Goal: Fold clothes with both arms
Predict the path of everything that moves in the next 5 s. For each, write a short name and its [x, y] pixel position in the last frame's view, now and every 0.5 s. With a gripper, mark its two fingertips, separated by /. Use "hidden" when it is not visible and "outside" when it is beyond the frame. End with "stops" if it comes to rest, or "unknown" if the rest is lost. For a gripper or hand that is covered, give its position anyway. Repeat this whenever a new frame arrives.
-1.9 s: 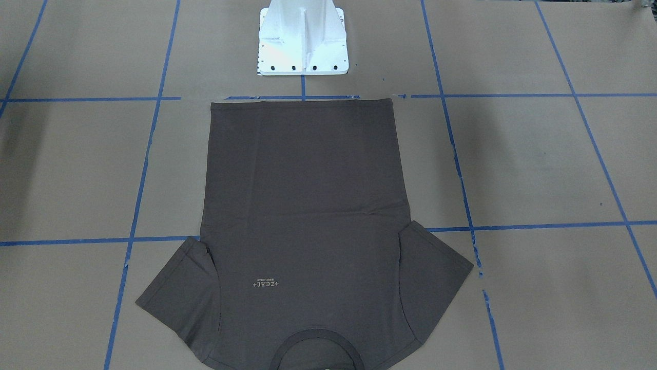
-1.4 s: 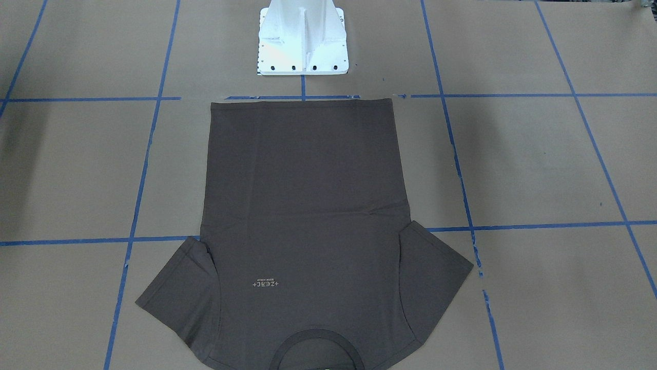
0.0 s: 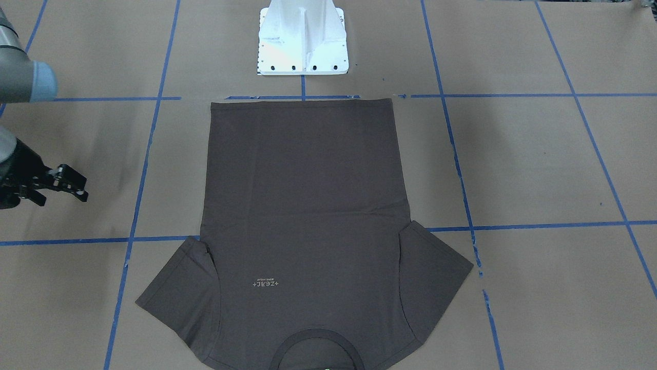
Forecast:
robot's left gripper: outside outside outside outside outside outside outside outside outside outside/[650, 159] [591, 212]/[556, 199]
robot's right gripper: [81, 199]/[42, 204] [142, 268]/[103, 270] [150, 313]/[114, 310] [149, 313]/[117, 308] [153, 307]/[127, 303] [145, 307]/[138, 306] [149, 306]/[148, 306] [201, 300]/[201, 299] [235, 301]/[235, 301] [257, 301]/[249, 299] [261, 273]/[221, 271]

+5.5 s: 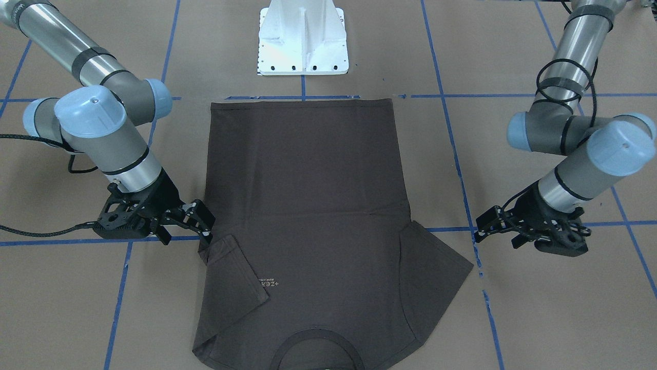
robot's left gripper: [513, 244]/[478, 238] [494, 253]/[463, 255] [481, 261]/[457, 264] [479, 264]/[456, 267] [477, 264]/[455, 266] [475, 264]/[456, 266] [462, 267]/[461, 267] [446, 268]/[445, 268] [404, 266]/[403, 266] [380, 263]/[378, 264] [378, 247]/[353, 251]
robot's right gripper: [211, 242]/[173, 243] [183, 228]/[145, 232] [179, 227]/[142, 231] [182, 226]/[146, 231] [184, 226]/[148, 230] [185, 226]/[148, 231] [184, 228]/[148, 232] [183, 230]/[146, 234] [181, 231]/[143, 236] [180, 231]/[142, 236] [195, 221]/[159, 224]

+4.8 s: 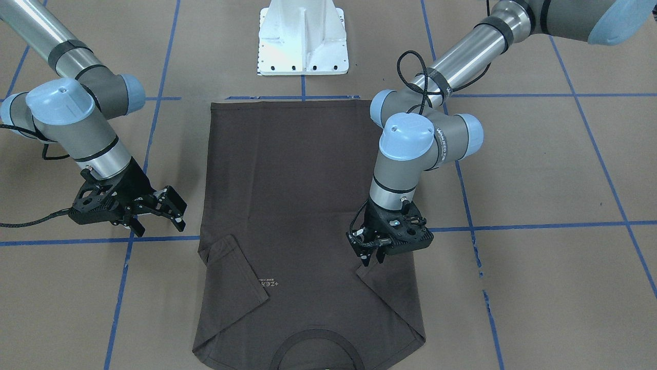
robot's left gripper: [378, 260]/[365, 263] [394, 219]/[363, 221] [413, 204]/[385, 205] [411, 202]/[383, 203] [410, 203]/[382, 203] [410, 206]/[382, 207] [410, 208]/[382, 209] [410, 208]/[381, 208] [394, 178]/[366, 176] [381, 112]/[352, 114] [385, 93]/[361, 102]
robot's right gripper: [183, 229]/[145, 234] [218, 194]/[185, 194] [260, 128]/[230, 125] [250, 110]/[226, 102] [227, 109]/[202, 98] [228, 113]/[205, 101] [224, 115]/[210, 107] [217, 111]/[217, 111] [221, 109]/[220, 108] [231, 101]/[230, 101] [232, 99]/[231, 99]

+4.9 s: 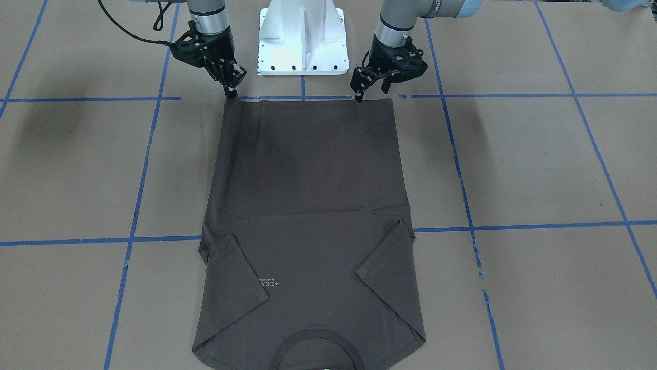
dark brown T-shirt: [308, 242] [308, 242] [308, 242] [308, 242] [308, 242] [308, 242] [308, 242] [308, 242] [308, 233] [308, 221] [308, 211]
robot's left gripper: [382, 94]/[358, 102] [390, 93]/[368, 102] [390, 97]/[371, 106] [390, 99]/[374, 106] [387, 102]/[379, 106] [390, 101]/[378, 106] [393, 101]/[381, 106] [391, 101]/[383, 105] [383, 97]/[382, 97] [384, 80]/[383, 80] [379, 60]/[378, 60]
robot's right gripper: [232, 99]/[231, 99] [229, 102]/[228, 102] [226, 104]/[225, 104] [226, 105]/[225, 104] [226, 105]/[225, 105] [225, 105]/[225, 105] [226, 105]/[225, 104] [226, 105]/[225, 105] [225, 105]/[224, 105] [221, 98]/[220, 97] [219, 70]/[219, 70]

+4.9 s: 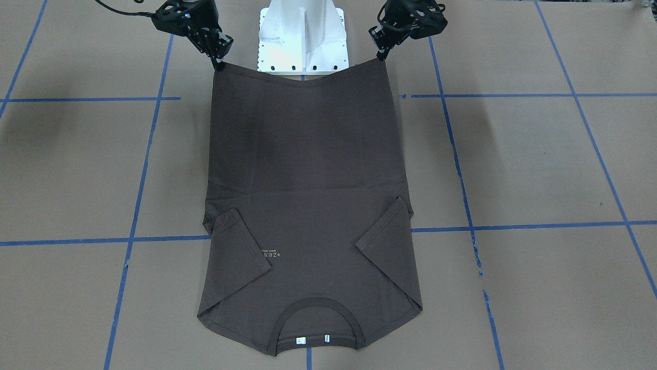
dark brown T-shirt: [308, 212] [309, 219] [310, 243] [311, 253] [311, 259] stops
robot's left gripper: [380, 61]/[379, 61] [389, 85]/[388, 85] [408, 165]/[408, 165] [430, 235]/[429, 235] [427, 271]/[426, 271] [428, 289]/[428, 290] [432, 289]/[430, 290] [430, 286]/[417, 290] [428, 282]/[415, 285] stops
robot's right gripper: [221, 73]/[220, 72] [218, 106]/[217, 105] [199, 191]/[198, 190] [190, 278]/[189, 277] [197, 299]/[196, 299] [194, 302]/[193, 301] [199, 303]/[198, 302] [202, 302]/[199, 300] [193, 272]/[185, 266] [211, 209]/[199, 201] [214, 197]/[201, 188]

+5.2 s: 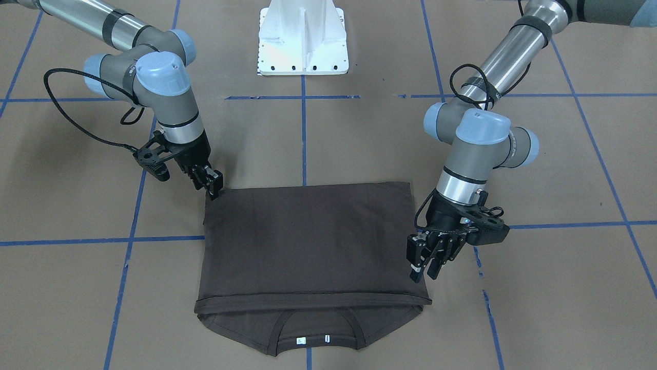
dark brown T-shirt: [311, 262] [311, 262] [311, 262] [289, 225] [267, 187] [258, 165] [256, 151] [255, 142] stops
robot's left gripper: [431, 278]/[415, 280] [432, 277]/[414, 280] [432, 277]/[414, 280] [430, 277]/[413, 280] [404, 254]/[385, 253] [377, 201]/[353, 196] [369, 150]/[349, 150] [365, 138]/[345, 145] [369, 135]/[350, 144] [365, 133]/[348, 140] [365, 139]/[353, 145]
robot's right gripper: [214, 199]/[201, 189] [218, 203]/[205, 193] [213, 202]/[208, 199] [210, 187]/[210, 186] [212, 102]/[211, 102] [222, 41]/[221, 40] [225, 57]/[207, 51] [216, 109]/[192, 96] [211, 123]/[189, 110] stops

